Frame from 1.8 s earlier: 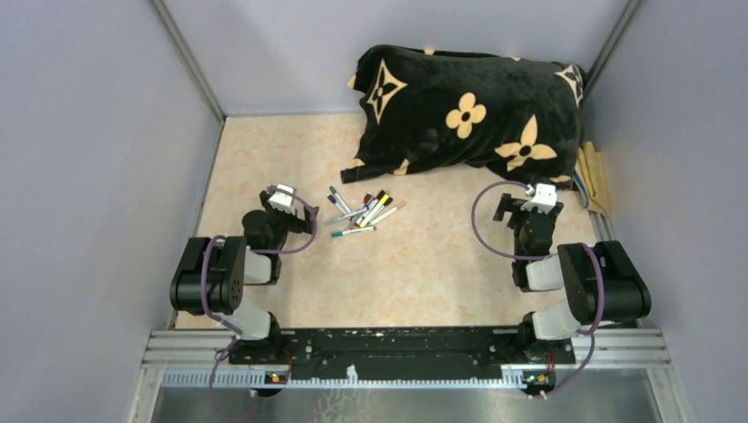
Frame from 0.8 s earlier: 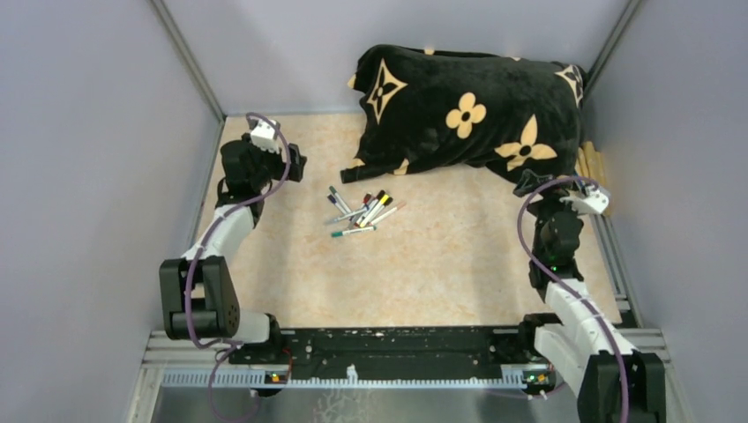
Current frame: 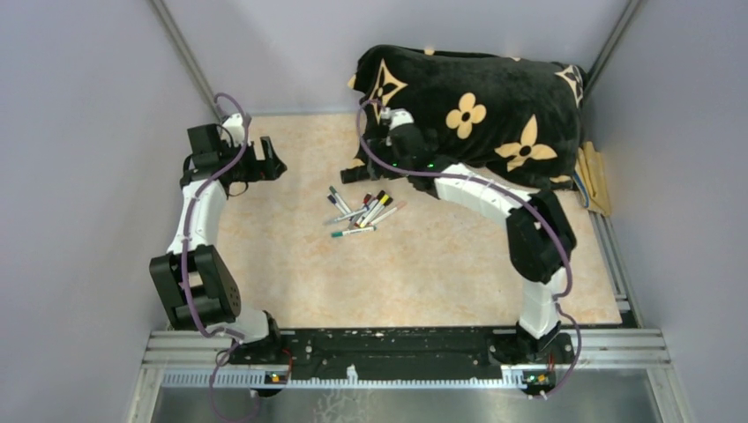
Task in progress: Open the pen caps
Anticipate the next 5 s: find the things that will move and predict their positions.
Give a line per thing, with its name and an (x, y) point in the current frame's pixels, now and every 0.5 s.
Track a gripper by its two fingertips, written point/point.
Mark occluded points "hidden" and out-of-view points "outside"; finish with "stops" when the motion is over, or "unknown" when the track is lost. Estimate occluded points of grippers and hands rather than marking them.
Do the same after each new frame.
white marker with green tip: (341, 200) (341, 200) (341, 200) (341, 200) hidden (346, 202) (353, 219) (357, 233) stops
dark green pen cap: (332, 189) (332, 189) (332, 189) (332, 189) hidden (332, 189) (336, 209) hidden hidden hidden hidden
slim grey-blue pen: (347, 216) (347, 216) (347, 216) (347, 219) (348, 227) (348, 231) (348, 231) hidden hidden hidden hidden
white marker with brown cap: (379, 211) (379, 211) (379, 211) (385, 213) (394, 214) stops
robot's left gripper: (257, 167)/(285, 167) (260, 179)/(287, 178) (264, 186)/(290, 185) (267, 187)/(292, 187) (273, 185)/(297, 188) (285, 193)/(304, 205) (321, 202)/(327, 235) (336, 215)/(334, 243) (338, 229)/(337, 235) (337, 230)/(336, 234) (337, 225)/(336, 229)
robot's right gripper: (369, 167)/(392, 163) (339, 192)/(346, 189) (336, 198)/(342, 195) (340, 202)/(342, 202) (357, 213)/(357, 212) (344, 203)/(344, 203) (350, 214)/(350, 214) (349, 233)/(349, 233) stops

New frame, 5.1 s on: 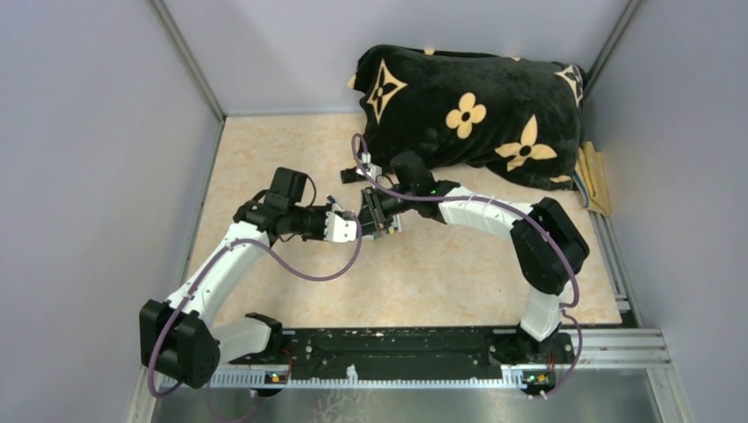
white marker with green tip: (361, 234) hidden (415, 236) hidden hidden (462, 250) stops
robot's left gripper: (336, 223)/(336, 227) (348, 219)/(347, 222) (318, 216)/(318, 219) (313, 240)/(314, 243) (314, 238)/(318, 245) (311, 235)/(319, 249) (303, 202)/(317, 221) (276, 191)/(298, 208) (251, 189)/(276, 200) (258, 194)/(282, 205) (262, 196)/(285, 207)
robot's right gripper: (350, 237)/(351, 237) (365, 237)/(366, 236) (403, 246)/(404, 246) (461, 250)/(463, 250) (462, 242)/(465, 242) (457, 243)/(463, 244) (458, 241)/(463, 242) (390, 200)/(405, 197) (353, 227)/(358, 223) (357, 246)/(362, 242) (356, 246)/(361, 241)

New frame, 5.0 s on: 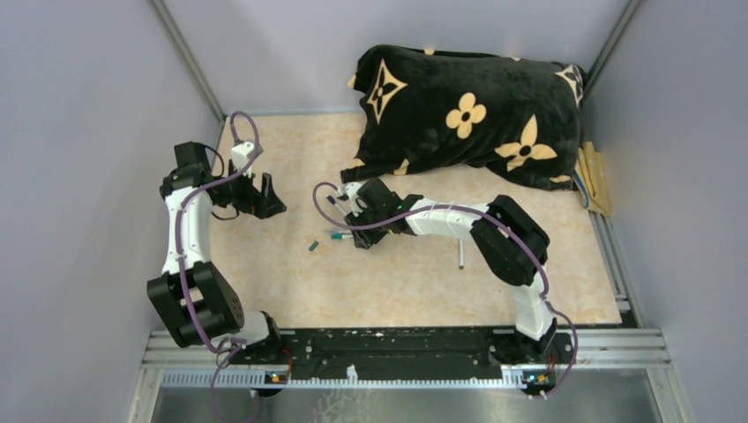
white marker with teal tip: (353, 236) (353, 236) (353, 237) (353, 241) (352, 247) (354, 250) (349, 253) (347, 250) stops
robot's left gripper: (263, 196)/(285, 208) (264, 198)/(286, 209) (265, 199)/(286, 210) (266, 200)/(287, 212) (270, 202)/(288, 218) (302, 213)/(308, 247) (326, 230)/(319, 261) (327, 246)/(326, 248) (328, 241)/(327, 244) (330, 231)/(324, 253) (326, 239)/(326, 240)
robot's right gripper: (355, 245)/(361, 240) (354, 240)/(360, 234) (355, 241)/(361, 235) (357, 248)/(360, 245) (360, 254)/(360, 254) (362, 248)/(362, 248) (350, 255)/(350, 255) (346, 256)/(346, 256) (332, 257)/(337, 253) stops

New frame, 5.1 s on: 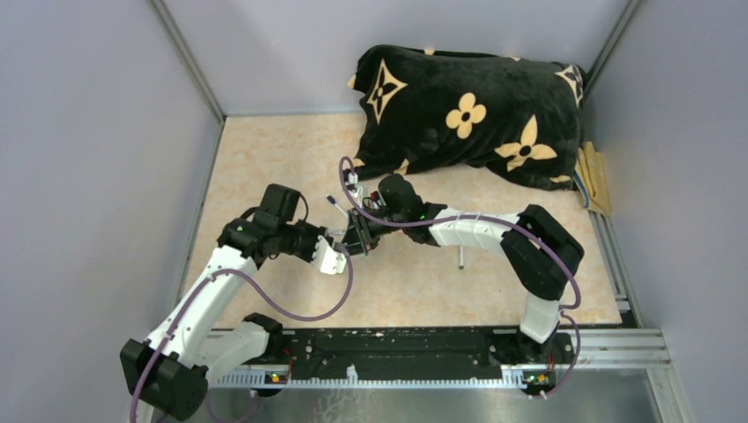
white marker with teal tip: (348, 245) (369, 249) (390, 261) hidden hidden hidden (448, 249) stops
robot's left gripper: (326, 239)/(326, 239) (338, 231)/(338, 232) (316, 234)/(316, 234) (321, 267)/(321, 268) (323, 266)/(324, 273) (323, 252)/(327, 276) (322, 229)/(329, 258) (280, 188)/(300, 213) (253, 192)/(277, 207) stops
robot's right gripper: (336, 257)/(337, 256) (360, 256)/(361, 255) (399, 254)/(400, 254) (442, 241)/(444, 241) (445, 243)/(446, 243) (442, 243)/(447, 243) (444, 244)/(449, 244) (414, 228)/(433, 223) (352, 231)/(363, 215) (348, 244)/(357, 228) (355, 239)/(356, 237)

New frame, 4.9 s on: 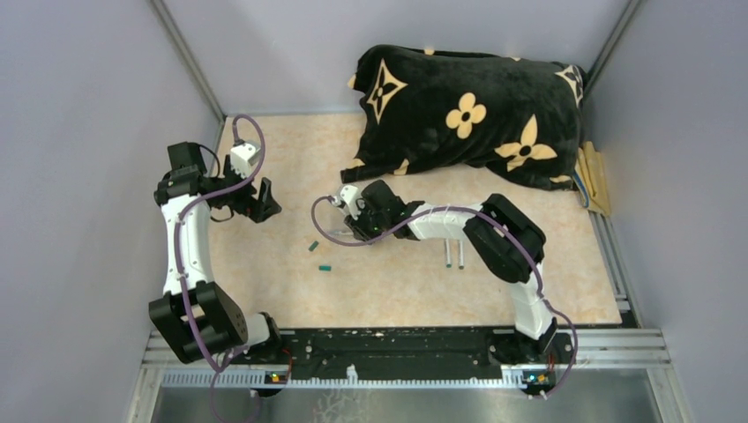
slim grey-blue pen: (348, 231) (355, 242) (357, 242) (359, 242) hidden hidden hidden hidden (374, 243) (389, 253) (373, 243)
robot's left gripper: (257, 191)/(280, 208) (264, 196)/(284, 216) (311, 214)/(315, 248) (327, 231)/(324, 256) (329, 242)/(328, 248) (332, 241)/(331, 247) (333, 239)/(332, 244) (343, 231)/(342, 237) (347, 229)/(346, 234) (300, 219)/(300, 229) (332, 215)/(330, 252)
robot's right gripper: (354, 237)/(357, 232) (359, 246)/(359, 246) (357, 246)/(357, 246) (354, 254)/(354, 254) (351, 250)/(353, 247) (343, 250)/(345, 246) (345, 252)/(345, 252) (357, 247)/(358, 247) (363, 246)/(363, 246) (387, 263)/(388, 262) (361, 250)/(361, 249)

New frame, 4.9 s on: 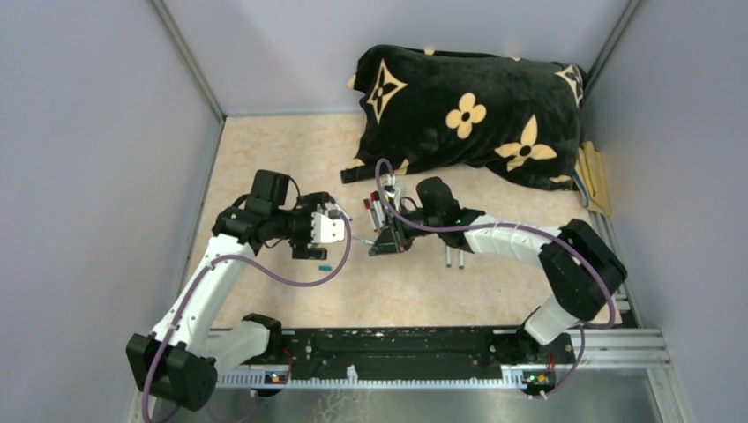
slim grey-blue pen: (373, 243) hidden hidden hidden hidden hidden hidden (372, 237) (392, 245) (417, 241) hidden
robot's left gripper: (326, 210)/(325, 247) (342, 230)/(338, 252) (341, 237)/(341, 237) (339, 235)/(339, 236) (337, 233)/(336, 239) (336, 233)/(335, 238) (349, 228)/(348, 232) (350, 224)/(349, 228) (283, 215)/(283, 219) (308, 226)/(309, 230) (330, 249)/(330, 253)
robot's right gripper: (369, 253)/(370, 252) (348, 245)/(348, 244) (348, 248)/(348, 248) (347, 247)/(347, 246) (346, 246)/(346, 246) (348, 248)/(348, 247) (362, 245)/(362, 245) (364, 242)/(365, 241) (391, 261)/(391, 261) (411, 240)/(412, 239) (436, 238)/(437, 238)

